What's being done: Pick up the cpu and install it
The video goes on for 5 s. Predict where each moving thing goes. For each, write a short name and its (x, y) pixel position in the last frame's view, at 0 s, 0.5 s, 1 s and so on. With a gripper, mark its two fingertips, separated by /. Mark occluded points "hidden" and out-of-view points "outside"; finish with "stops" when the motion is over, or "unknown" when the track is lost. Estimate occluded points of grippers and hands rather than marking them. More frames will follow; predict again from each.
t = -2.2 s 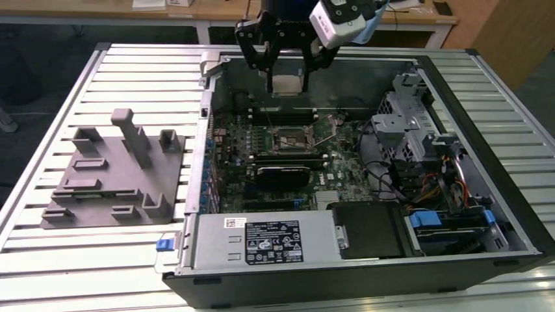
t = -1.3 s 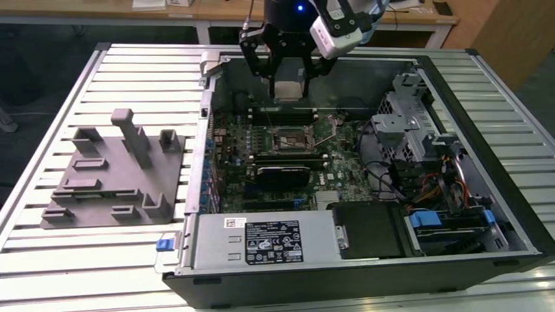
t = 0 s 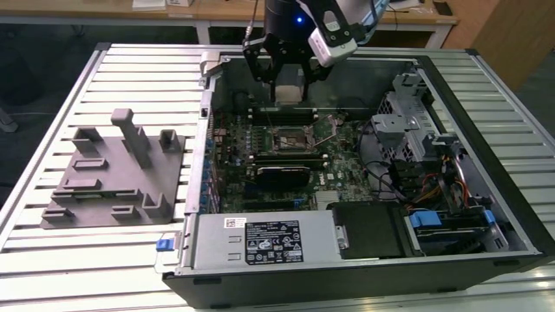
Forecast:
silver square CPU: (288, 94) (288, 96) (289, 98) (290, 101) (292, 103) (294, 106) (296, 109) (298, 111) stops
gripper: (300, 105)/(274, 105) (300, 106)/(275, 107) (300, 107)/(275, 108) (300, 109)/(276, 109) (303, 111)/(279, 111) (306, 113)/(282, 113) (307, 116)/(285, 116) (308, 118)/(285, 119) (308, 121)/(285, 122) stops

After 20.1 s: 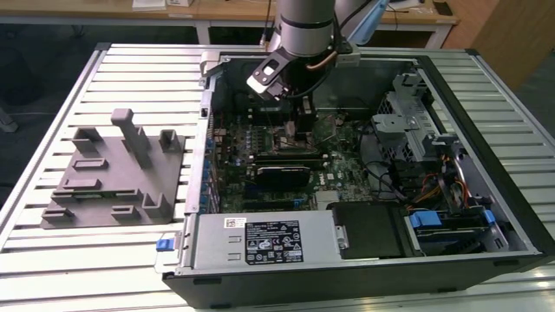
silver square CPU: (297, 127) (297, 130) (296, 132) (295, 133) (294, 134) (293, 135) stops
gripper: (299, 144)/(295, 129) (299, 145)/(295, 130) (298, 147)/(294, 132) (295, 148)/(292, 133) (294, 149)/(291, 134) (293, 149)/(290, 135) stops

